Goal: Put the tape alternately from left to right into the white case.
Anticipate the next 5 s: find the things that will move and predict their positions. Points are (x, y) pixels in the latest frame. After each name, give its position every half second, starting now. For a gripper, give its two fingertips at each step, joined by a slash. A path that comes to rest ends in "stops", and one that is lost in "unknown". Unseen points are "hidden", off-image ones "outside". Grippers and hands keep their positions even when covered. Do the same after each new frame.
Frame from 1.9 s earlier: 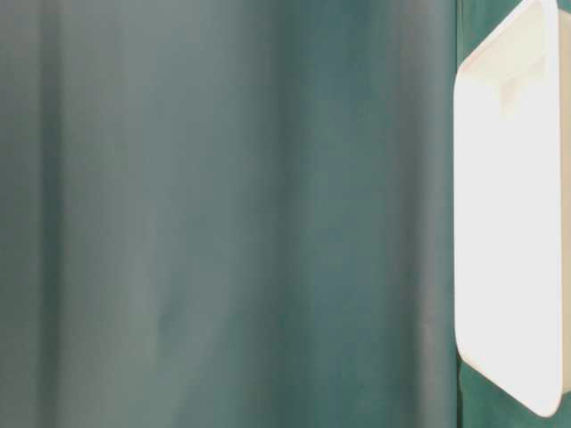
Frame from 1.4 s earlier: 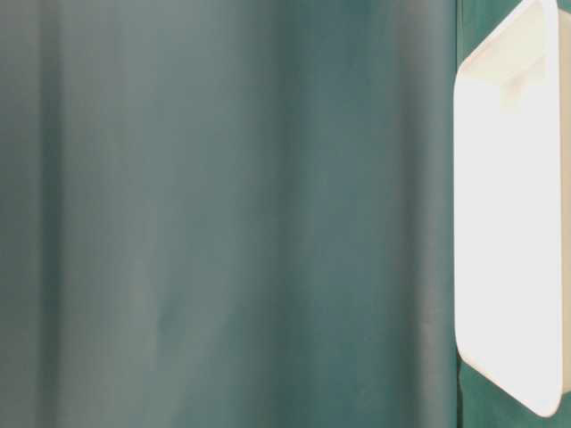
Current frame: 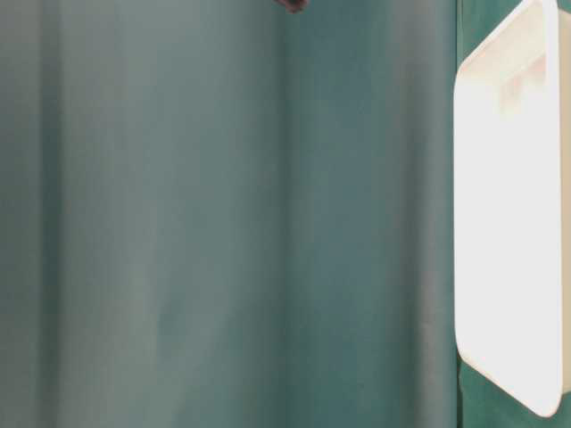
right gripper: (298, 9)/(321, 0) (364, 32)/(387, 6) (431, 56)/(464, 25) (449, 61)/(485, 30) (494, 90)/(540, 57) (545, 136)/(568, 105) (568, 180)/(569, 155) (569, 195)/(569, 173) (569, 203)/(569, 184) (569, 209)/(569, 191) (569, 204)/(569, 191)
left gripper: outside (398, 426)/(426, 426) (422, 420)/(454, 426) (430, 418)/(464, 426) (431, 418)/(465, 426) (434, 421)/(468, 426) (437, 424)/(471, 426) stops

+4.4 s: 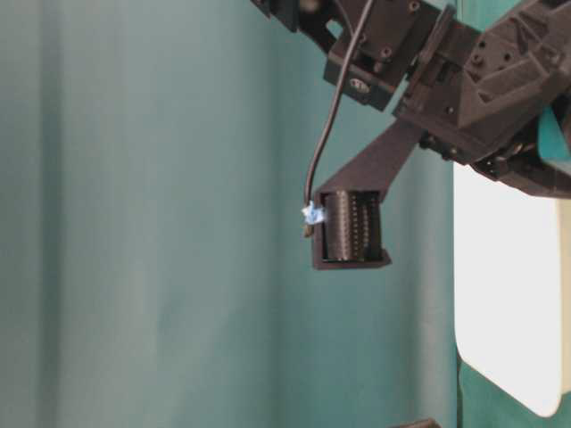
teal tape roll: hidden hidden hidden (551, 194) (508, 139) (488, 112) (498, 105) (505, 103) (526, 101) (538, 101) (538, 101)
right gripper: (569, 210)/(569, 192) (569, 205)/(569, 191) (569, 201)/(569, 190) (560, 188)/(564, 179) (511, 139)/(530, 134) (487, 117)/(510, 114) (497, 112)/(519, 110) (504, 111)/(527, 109) (518, 109)/(535, 108) (489, 114)/(509, 113) (436, 117)/(466, 112)

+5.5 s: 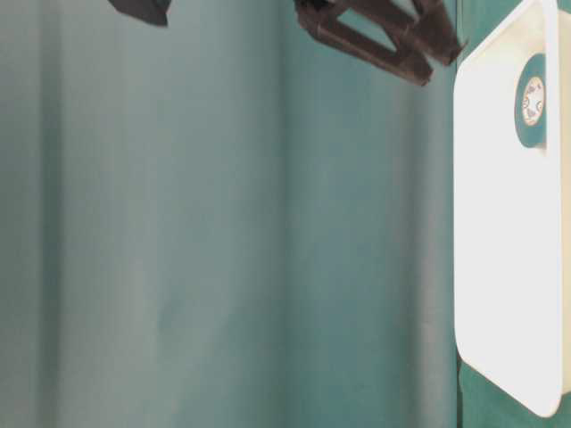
right gripper: (426, 78)/(455, 57) (450, 55)/(485, 16) (459, 47)/(493, 7) (461, 47)/(495, 7) (464, 46)/(498, 5) (467, 44)/(502, 3) (468, 43)/(503, 2) stops

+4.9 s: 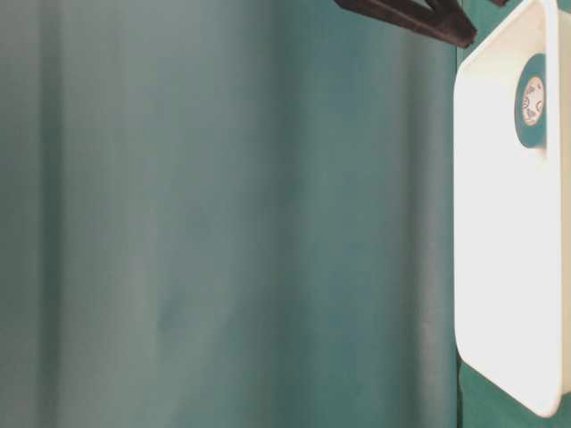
red tape roll: hidden hidden (524, 415) (485, 360) (467, 323) (476, 313) (487, 306) (503, 299) (509, 297) stops
right gripper: (471, 40)/(506, 0) (471, 40)/(506, 0) (473, 40)/(508, 0) (482, 41)/(517, 1) (488, 41)/(524, 2) stops
left gripper: outside outside outside outside (457, 319)/(462, 324) (467, 309)/(472, 313) (468, 305)/(476, 308) (464, 302)/(476, 305) (459, 306)/(476, 309) (443, 328)/(475, 334) (462, 372)/(502, 392)

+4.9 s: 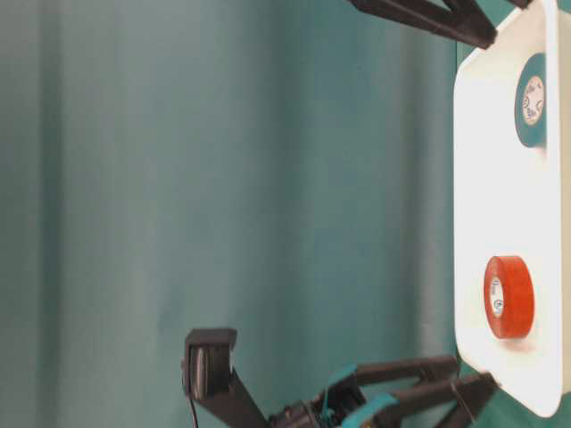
right gripper: (492, 41)/(528, 2) (492, 41)/(528, 2) (492, 41)/(528, 2) (498, 36)/(534, 0) (528, 40)/(550, 2) (559, 45)/(565, 4) (569, 48)/(569, 7) (569, 54)/(569, 17) (569, 68)/(569, 39) (569, 82)/(569, 60) (569, 95)/(569, 81)
left gripper: (457, 364)/(496, 382) (482, 401)/(522, 426) (490, 404)/(531, 426) (492, 405)/(533, 426) (496, 409)/(537, 426) (500, 414)/(542, 426) (503, 416)/(544, 426) (504, 418)/(545, 426) (505, 419)/(546, 426) stops

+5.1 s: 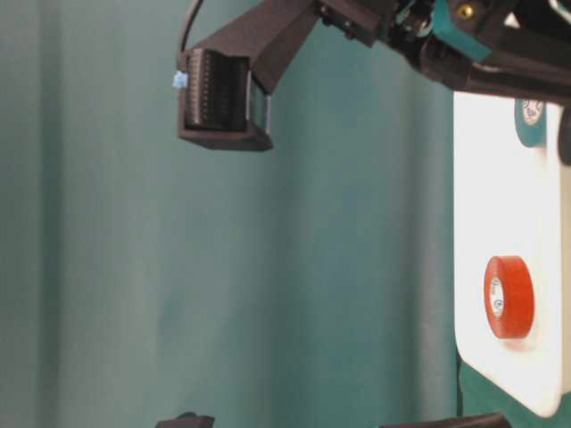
black tape roll: (569, 125) (526, 184) (479, 248) (482, 291) (499, 297) (506, 299) (536, 311) (547, 316) stops
right gripper: (569, 98)/(569, 85) (525, 185)/(557, 185) (479, 255)/(503, 262) (484, 298)/(503, 307) (501, 306)/(521, 317) (504, 307)/(524, 318) (515, 312)/(534, 323) (498, 307)/(520, 318) (468, 251)/(506, 256) (474, 196)/(516, 187) (499, 148)/(548, 121)

